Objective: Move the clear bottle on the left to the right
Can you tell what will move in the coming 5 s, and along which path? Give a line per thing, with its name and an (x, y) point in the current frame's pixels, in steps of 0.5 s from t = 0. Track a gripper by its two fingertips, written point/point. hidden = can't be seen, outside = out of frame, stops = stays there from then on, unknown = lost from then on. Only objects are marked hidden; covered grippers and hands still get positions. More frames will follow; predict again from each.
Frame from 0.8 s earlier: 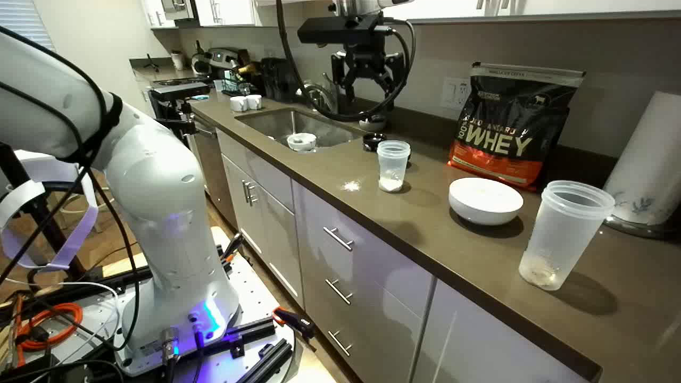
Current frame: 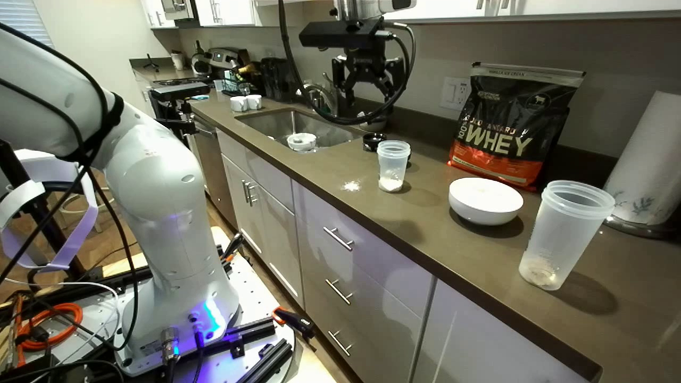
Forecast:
small clear shaker bottle: (393, 166) (393, 166) (393, 166) (393, 166) (393, 166) (390, 166) (388, 166) (385, 166) (379, 166) (378, 161) (385, 151)
gripper: (388, 115)/(354, 110) (396, 133)/(364, 127) (412, 135)/(383, 129) (403, 131)/(376, 124) (388, 136)/(363, 129) (378, 144)/(362, 138) (377, 147)/(360, 140) (374, 149)/(361, 145) (368, 148)/(366, 148) (365, 146)/(363, 146) (373, 132)/(371, 131)

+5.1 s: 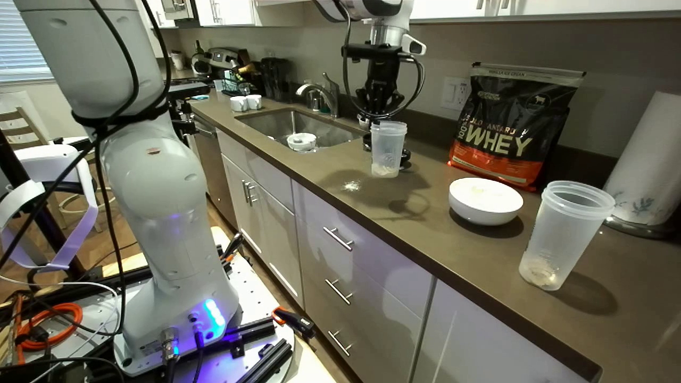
small clear shaker bottle: (387, 149) (407, 146) (428, 151) (439, 164) (451, 176) (462, 189) (472, 205) (476, 218) stops
gripper: (375, 130)/(373, 129) (395, 125)/(393, 125) (416, 128)/(413, 127) (426, 137)/(424, 136) (439, 149)/(436, 148) (449, 163)/(447, 162) (458, 180)/(456, 179) (464, 193)/(462, 191) (474, 198)/(462, 190) (481, 172)/(453, 160) (439, 134)/(409, 125)

